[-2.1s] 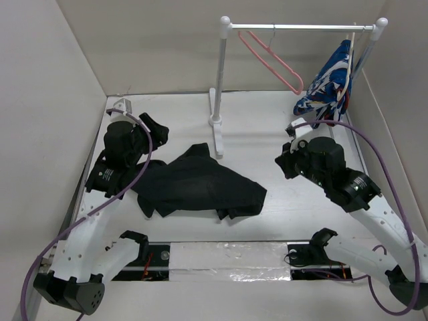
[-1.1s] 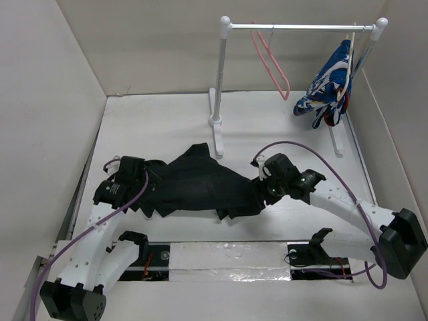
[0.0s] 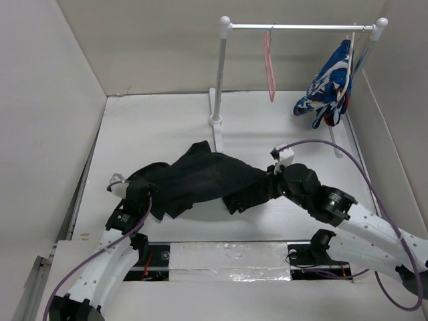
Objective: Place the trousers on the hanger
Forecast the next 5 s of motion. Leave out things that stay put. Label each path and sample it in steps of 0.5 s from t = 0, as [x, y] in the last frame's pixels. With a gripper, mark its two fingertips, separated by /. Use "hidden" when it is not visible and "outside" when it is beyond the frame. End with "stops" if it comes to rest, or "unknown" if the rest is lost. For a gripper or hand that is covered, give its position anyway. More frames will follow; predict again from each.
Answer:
black trousers: [201, 179] [194, 172] [213, 167] [223, 164] [219, 163] [219, 163] [212, 167] [204, 173] [210, 170] [223, 167] [226, 167]
robot's left gripper: [150, 196]/[157, 185] [130, 133]/[131, 132] [142, 95]/[151, 90] [167, 148]/[186, 141] [166, 181]/[182, 172] [186, 200]/[192, 196] [158, 150]/[161, 148] [141, 170]/[163, 158] [169, 169]/[187, 162] [145, 170]/[162, 156] [124, 183]/[135, 163]
robot's right gripper: [259, 180]/[259, 180] [267, 182]/[267, 182] [275, 154]/[275, 154] [276, 151]/[283, 150] [242, 205]/[252, 199] [255, 206]/[268, 203] [267, 192]/[279, 194] [270, 184]/[286, 187] [267, 179]/[267, 179] [304, 155]/[314, 159] [257, 175]/[265, 172]

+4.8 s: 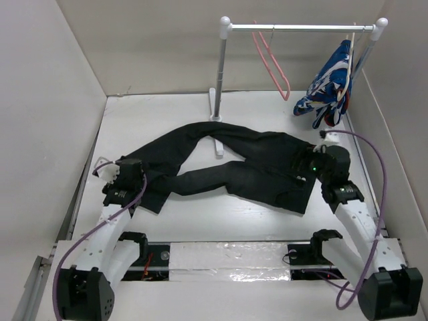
black trousers: [226, 167] [226, 167] [225, 170] [219, 179] [221, 179] [222, 177] [222, 177] [222, 177] [221, 176] [222, 173] [234, 165]
robot's left gripper: [127, 187]/[139, 168] [124, 176]/[134, 158] [122, 176]/[132, 158] [127, 168]/[135, 158] [131, 181]/[143, 167] [136, 171]/[137, 170] [130, 141]/[131, 140] [123, 165]/[139, 150] [127, 173]/[135, 165] [119, 146]/[120, 145] [105, 118]/[106, 117]
robot's right gripper: [286, 156]/[299, 158] [227, 195]/[241, 184] [195, 194]/[195, 194] [204, 235]/[208, 227] [210, 208]/[222, 194] [281, 164]/[301, 167] [299, 159]/[314, 170] [306, 159]/[306, 159] [307, 155]/[307, 155] [314, 149]/[314, 149] [336, 149]/[336, 149]

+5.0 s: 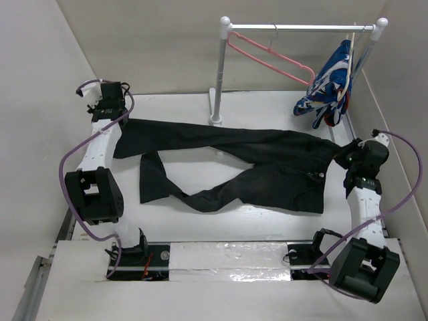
robot's left gripper: [105, 118]/[106, 117] [115, 117]/[116, 116] [113, 132]/[126, 120] [121, 170]/[131, 155] [126, 155]/[126, 154] [91, 120]/[92, 119] [101, 127]/[102, 126] [119, 131]/[131, 116] [129, 141]/[134, 134] [120, 141]/[124, 137] [118, 146]/[124, 142]
robot's right gripper: [336, 149]/[336, 149] [337, 155]/[337, 155] [323, 146]/[323, 146] [321, 142]/[321, 142] [322, 142]/[322, 142] [330, 147]/[330, 147] [341, 159]/[341, 159] [338, 147]/[341, 150] [268, 148]/[268, 148] [171, 211]/[178, 193] [160, 198]/[165, 182]

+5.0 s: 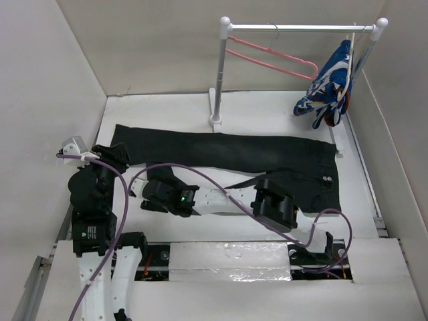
robot's left gripper: [117, 146]/[124, 142] [118, 149]/[129, 142] [138, 154]/[150, 148] [165, 157]/[176, 154] [178, 165]/[191, 164] [186, 168]/[190, 167] [162, 132]/[164, 132] [129, 125]/[131, 125] [132, 134]/[133, 134] [104, 137]/[123, 129] [108, 178]/[121, 168]
robot's right gripper: [160, 199]/[165, 183] [168, 182]/[168, 182] [198, 134]/[198, 134] [201, 141]/[214, 136] [228, 145]/[228, 145] [245, 167]/[249, 166] [266, 176]/[280, 175] [293, 166]/[311, 171] [290, 164]/[307, 168] [288, 168]/[299, 169] [286, 172]/[286, 172]

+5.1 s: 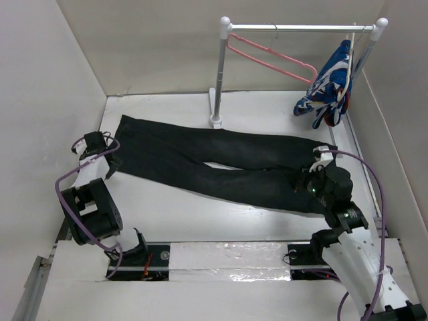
black trousers: [230, 165] [230, 165] [229, 165] [225, 165] [221, 165] [218, 164] [220, 164] [228, 167] [236, 169] [241, 168] [243, 159]
robot's left gripper: [103, 183]/[116, 170] [110, 169]/[118, 159] [114, 158]/[115, 157] [108, 142]/[110, 141] [120, 154]/[122, 154] [128, 159]/[129, 158] [124, 157]/[125, 156] [104, 153]/[105, 152] [109, 160]/[110, 159] [118, 159]/[120, 158] [116, 142]/[117, 141]
robot's right gripper: [283, 174]/[284, 174] [279, 175]/[280, 175] [277, 175]/[285, 175] [316, 167]/[331, 178] [314, 166]/[324, 174] [328, 157]/[339, 168] [319, 189]/[319, 189] [363, 168]/[363, 168] [358, 167]/[358, 167] [350, 155]/[350, 155] [348, 148]/[348, 148]

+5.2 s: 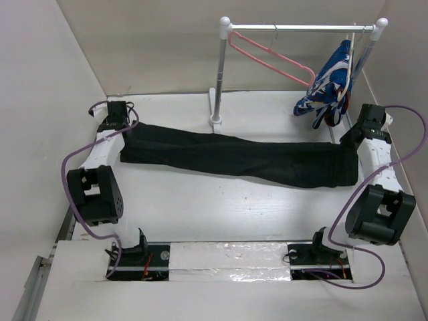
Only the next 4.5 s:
black trousers: [244, 156] [241, 153] [240, 151] [239, 150] [239, 152] [237, 158] [230, 166] [207, 165] [192, 162] [209, 160]
robot's left gripper: [118, 141]/[119, 140] [119, 124]/[125, 119] [115, 132]/[129, 118] [129, 155]/[143, 139] [136, 153]/[141, 147] [129, 164]/[131, 163] [122, 147]/[130, 139] [185, 154]/[186, 154] [208, 178]/[209, 178] [242, 187]/[243, 187]
robot's right gripper: [347, 145]/[347, 145] [340, 142]/[340, 142] [325, 128]/[338, 142] [323, 170]/[332, 182] [323, 175]/[323, 175] [331, 180]/[331, 180] [332, 177]/[340, 193] [305, 165]/[305, 165] [282, 141]/[283, 141] [241, 130]/[241, 130]

